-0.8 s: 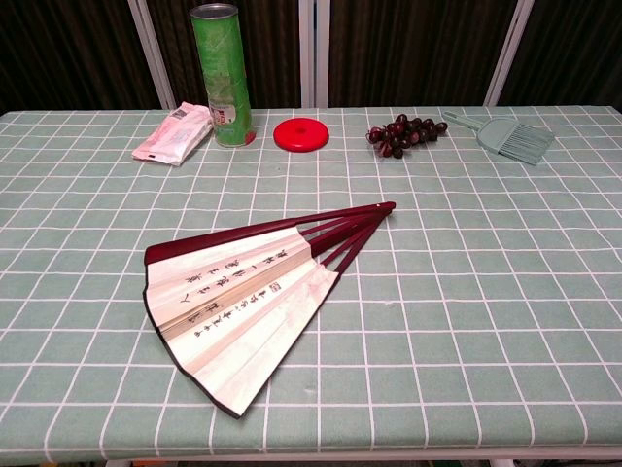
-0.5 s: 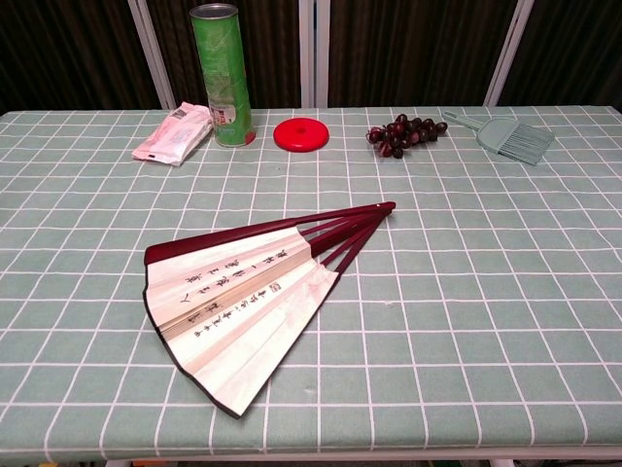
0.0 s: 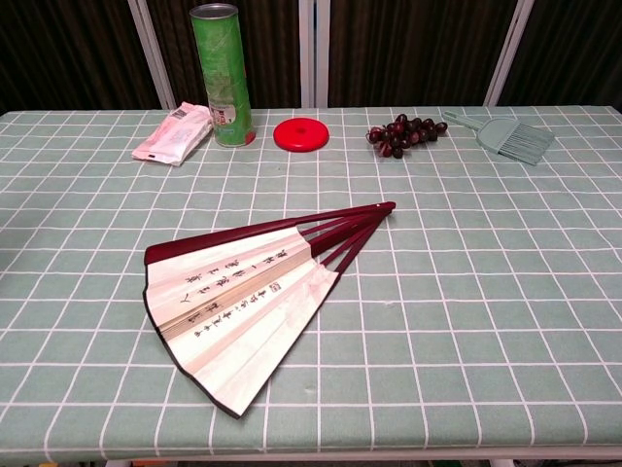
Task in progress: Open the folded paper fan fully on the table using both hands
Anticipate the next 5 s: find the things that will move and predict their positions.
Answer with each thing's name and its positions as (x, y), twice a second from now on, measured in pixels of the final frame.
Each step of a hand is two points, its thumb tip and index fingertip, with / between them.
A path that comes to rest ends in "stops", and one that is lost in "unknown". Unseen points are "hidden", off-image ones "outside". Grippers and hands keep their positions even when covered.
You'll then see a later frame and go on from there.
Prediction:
folding paper fan: (249, 290) (249, 290) (249, 290) (249, 290) (249, 290) (237, 278) (204, 211) (153, 100) (168, 72) (185, 60) (189, 47)
left robot hand: outside (115, 177)/(153, 136) (218, 205)/(247, 174) (257, 227)/(282, 199) (266, 242)/(286, 217) (264, 228)/(276, 204) (234, 158)/(234, 132) (176, 24)/(168, 14) outside outside outside
right robot hand: outside outside outside outside outside outside outside (548, 192)/(501, 132) (391, 154)/(348, 116) (299, 107)/(286, 77) (296, 61)/(291, 45)

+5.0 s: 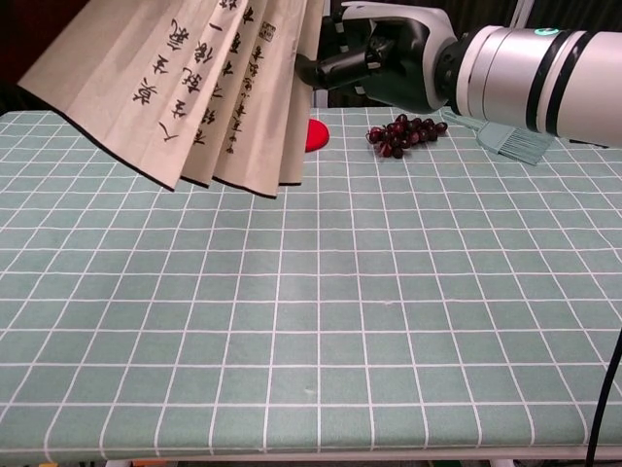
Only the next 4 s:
folding paper fan: (189, 47) (246, 60) (278, 80) (308, 97) (328, 133) (321, 184) (312, 211) (313, 221) (315, 228)
left robot hand: outside (143, 20)/(121, 5) (137, 79)/(128, 41) (152, 127)/(142, 107) (168, 173)/(159, 161) (179, 237)/(219, 183) (184, 258)/(248, 158) (116, 216)/(155, 102) (11, 165)/(23, 58)
right robot hand: (296, 61)/(291, 45) (376, 14)/(389, 5) (461, 0)/(473, 0) (477, 33)/(469, 18) (498, 88)/(474, 73) (512, 161)/(477, 106) (548, 209)/(505, 111) (581, 227)/(534, 115) outside

